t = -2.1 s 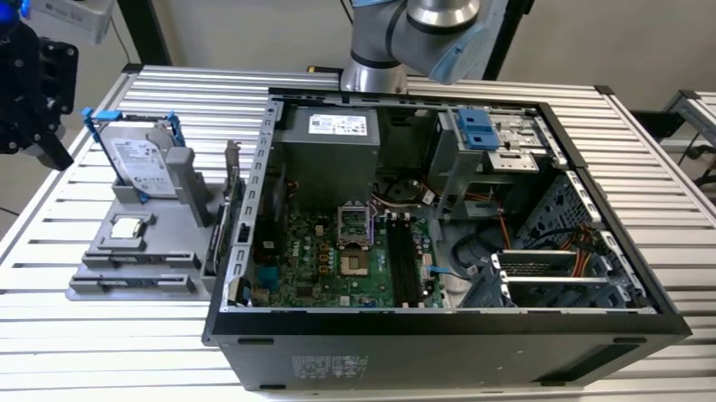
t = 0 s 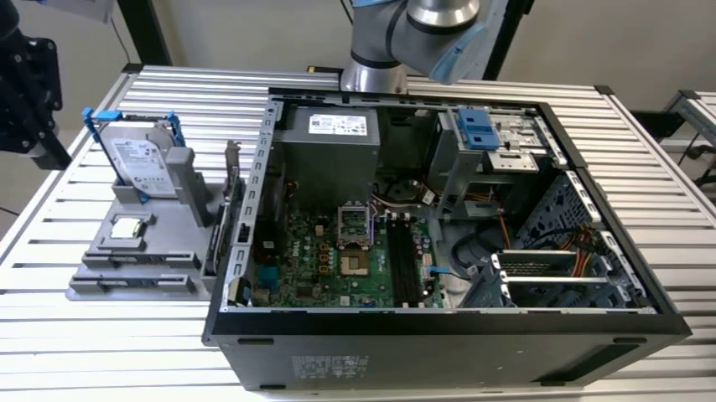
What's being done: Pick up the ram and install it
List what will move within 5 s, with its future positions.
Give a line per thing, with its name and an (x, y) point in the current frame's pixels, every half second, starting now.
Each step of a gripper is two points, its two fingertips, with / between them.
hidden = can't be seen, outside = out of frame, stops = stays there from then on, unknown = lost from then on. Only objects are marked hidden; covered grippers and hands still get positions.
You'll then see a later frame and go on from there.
gripper: (62, 170)/(62, 170) (61, 170)/(61, 170) (61, 170)/(61, 170) (61, 171)/(61, 171) (70, 130)/(35, 198) (70, 130)/(35, 198) (70, 130)/(35, 198) (75, 134)/(40, 202) (80, 135)/(46, 202) (83, 137)/(49, 203) (84, 144)/(49, 209)

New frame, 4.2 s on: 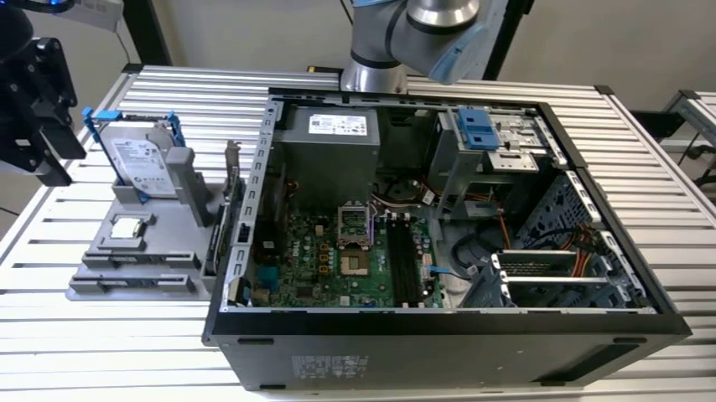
gripper: (81, 135)/(48, 202) (83, 140)/(49, 206) (85, 145)/(50, 210) (86, 148)/(52, 212) (86, 148)/(52, 212) (87, 149)/(53, 214) (90, 153)/(56, 217) (91, 155)/(57, 219) (93, 156)/(58, 221) (94, 158)/(60, 223) (96, 161)/(62, 225)

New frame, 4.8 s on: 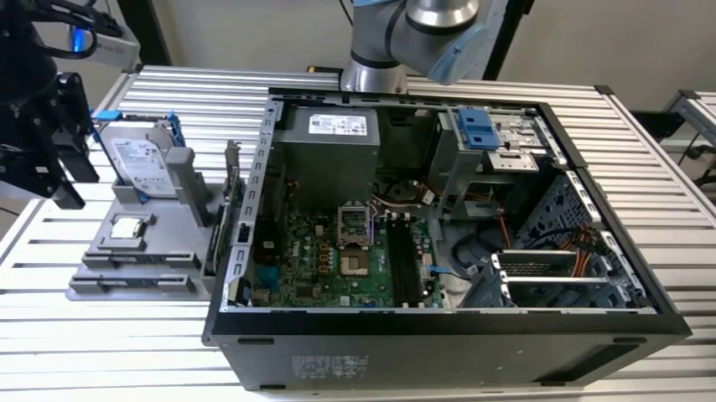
gripper: (95, 160)/(61, 224) (97, 163)/(63, 227) (98, 166)/(64, 230) (99, 169)/(66, 233) (101, 172)/(68, 236) (103, 175)/(70, 238) (104, 177)/(71, 240) (104, 177)/(72, 240) (105, 178)/(73, 241) (107, 181)/(75, 244) (109, 185)/(78, 248)

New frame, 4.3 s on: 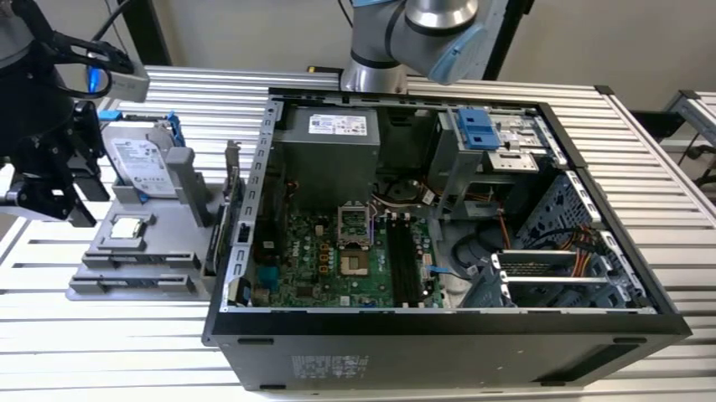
gripper: (106, 180)/(74, 243) (108, 183)/(77, 246) (110, 186)/(79, 249) (110, 189)/(80, 252) (111, 192)/(81, 255) (113, 195)/(83, 257) (114, 198)/(85, 260) (116, 201)/(87, 264) (118, 204)/(89, 266) (119, 208)/(92, 270) (121, 211)/(93, 273)

